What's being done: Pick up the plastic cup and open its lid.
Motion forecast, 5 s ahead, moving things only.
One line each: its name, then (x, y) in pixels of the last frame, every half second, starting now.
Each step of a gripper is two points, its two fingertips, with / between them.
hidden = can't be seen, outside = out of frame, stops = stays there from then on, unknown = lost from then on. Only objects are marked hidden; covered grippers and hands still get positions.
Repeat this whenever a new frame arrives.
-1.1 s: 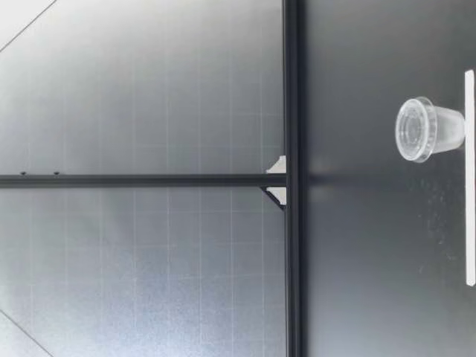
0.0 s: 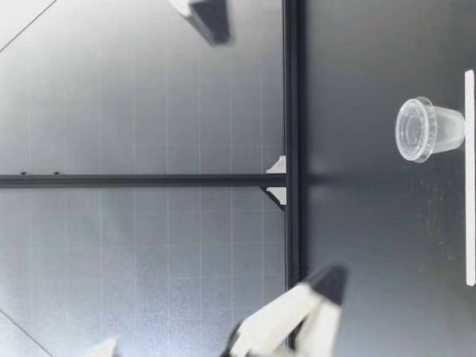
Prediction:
clear plastic cup with lid: (429, 129) (429, 129) (429, 129) (430, 131) (433, 133) (433, 140) (358, 156) (224, 177) (165, 178) (163, 177) (176, 174)
robot's left gripper: (328, 280)/(328, 280) (373, 225)/(414, 235) (405, 181)/(451, 183) (411, 156)/(461, 156) (415, 147)/(465, 146) (420, 140)/(455, 138) (387, 156)/(412, 155) (191, 191)/(181, 194) (173, 185)/(156, 189) (184, 182)/(168, 185) (194, 179)/(182, 182)
robot's right gripper: (197, 33)/(197, 33) (299, 98)/(299, 98) (348, 104)/(348, 104) (374, 99)/(374, 99) (400, 95)/(400, 95) (410, 107)/(410, 107) (255, 108)/(255, 108) (33, 47)/(24, 52) (148, 96)/(77, 105) (159, 134)/(89, 136) (111, 94)/(50, 90)

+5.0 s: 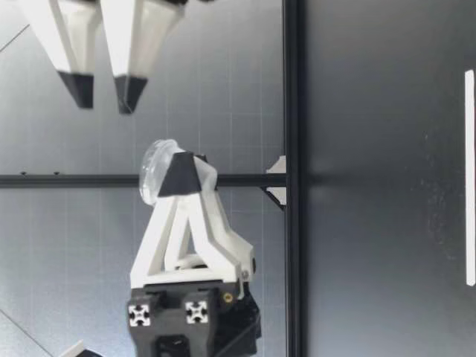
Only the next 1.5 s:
clear plastic cup with lid: (176, 174) (220, 186) (199, 222) (191, 225)
robot's left gripper: (194, 179)/(182, 182) (230, 195)/(235, 200) (210, 224)/(213, 233) (200, 227)/(204, 236)
robot's right gripper: (111, 94)/(50, 90) (133, 75)/(135, 79) (138, 71)/(142, 78) (147, 73)/(150, 79)

